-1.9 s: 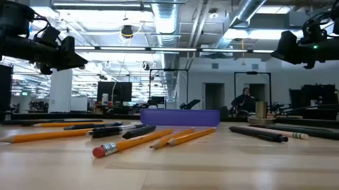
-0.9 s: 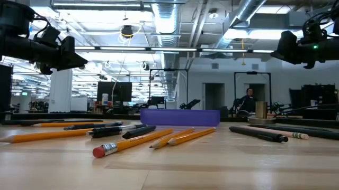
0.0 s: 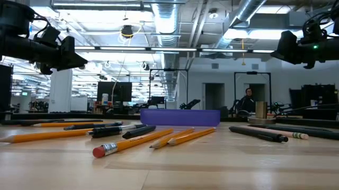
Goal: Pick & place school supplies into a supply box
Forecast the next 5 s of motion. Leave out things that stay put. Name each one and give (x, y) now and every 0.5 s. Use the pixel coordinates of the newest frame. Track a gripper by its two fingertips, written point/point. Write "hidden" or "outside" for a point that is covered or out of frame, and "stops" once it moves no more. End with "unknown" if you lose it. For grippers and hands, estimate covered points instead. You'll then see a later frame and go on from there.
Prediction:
robot's left gripper: (83, 65)/(86, 63) (83, 65)/(86, 63) (83, 65)/(86, 63) (86, 64)/(89, 61) (86, 42)/(81, 35) (88, 36)/(83, 29) (99, 51)/(97, 45) (92, 49)/(86, 45) (91, 42)/(85, 36) stops
robot's right gripper: (270, 56)/(270, 56) (270, 56)/(270, 56) (270, 56)/(270, 56) (271, 48)/(271, 48) (269, 50)/(269, 50) (260, 34)/(260, 34) (233, 44)/(233, 44) (244, 54)/(244, 54) (273, 90)/(273, 90) (278, 102)/(278, 102) (277, 103)/(278, 103)

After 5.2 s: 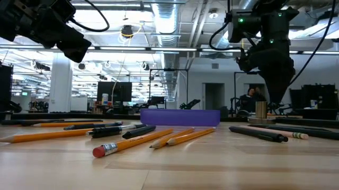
robot's right gripper: (275, 103)/(278, 103) (282, 121)/(284, 119) (279, 127)/(281, 125) (277, 127)/(280, 125) (274, 131)/(277, 130) (272, 131)/(274, 130) (273, 128)/(273, 128) (276, 126)/(277, 125) (262, 110)/(262, 110) (274, 112)/(274, 111) (272, 126)/(274, 124)

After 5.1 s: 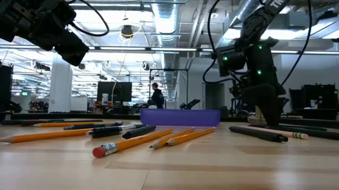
dark slim pen: (294, 127) (294, 127) (288, 119) (259, 103) (225, 87) (192, 71) (187, 78) (187, 84) (183, 94) (181, 101) hidden
robot's right gripper: (275, 129)/(277, 127) (277, 132)/(278, 132) (275, 121)/(275, 121) (248, 105)/(249, 105) (197, 72)/(197, 72) (180, 64)/(180, 64) (180, 75)/(180, 75) (180, 79)/(180, 79) (175, 99)/(176, 99) (176, 100)/(178, 100) (192, 95)/(193, 96)

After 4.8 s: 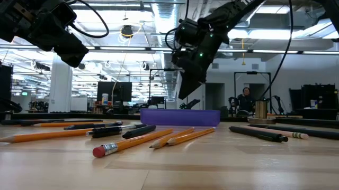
robot's right gripper: (180, 98)/(181, 99) (226, 86)/(226, 87) (248, 54)/(251, 54) (256, 91)/(259, 93) (255, 110)/(260, 110) (255, 111)/(261, 112) (257, 116)/(262, 116) (254, 118)/(260, 119) (253, 118)/(259, 118) (257, 125)/(262, 125) (256, 129)/(261, 128)

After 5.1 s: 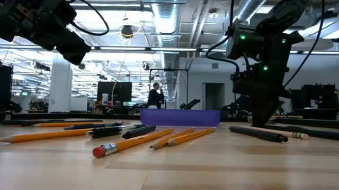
black pen with grip: (280, 128) (285, 127) (281, 122) (254, 106) (216, 97) (187, 98) (182, 102) hidden hidden hidden hidden
robot's left gripper: (90, 48)/(84, 43) (90, 49)/(83, 44) (90, 49)/(83, 44) (90, 49)/(84, 44) (91, 49)/(86, 44) (93, 50)/(88, 44) (94, 51)/(89, 45) (93, 51)/(89, 45) (94, 51)/(89, 46) (94, 51)/(90, 47) (93, 54)/(89, 49)
robot's right gripper: (257, 128)/(260, 127) (260, 129)/(261, 129) (261, 124)/(261, 124) (234, 100)/(234, 101) (196, 70)/(196, 70) (170, 95)/(170, 95) (169, 97)/(171, 97) (205, 90)/(207, 89) (264, 75)/(265, 75) (273, 106)/(278, 107) (286, 127)/(291, 126)

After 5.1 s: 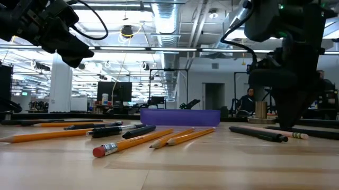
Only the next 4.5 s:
black felt-tip pen: (304, 132) (303, 132) (302, 130) (300, 129) (255, 109) (210, 90) (183, 78) hidden hidden hidden
robot's right gripper: (285, 128)/(289, 127) (285, 139)/(289, 137) (282, 131)/(283, 130) (281, 128)/(281, 128) (253, 97)/(253, 97) (191, 61)/(191, 61) (177, 91)/(177, 91) (175, 94)/(178, 92) (192, 84)/(196, 84) (244, 84)/(248, 84)

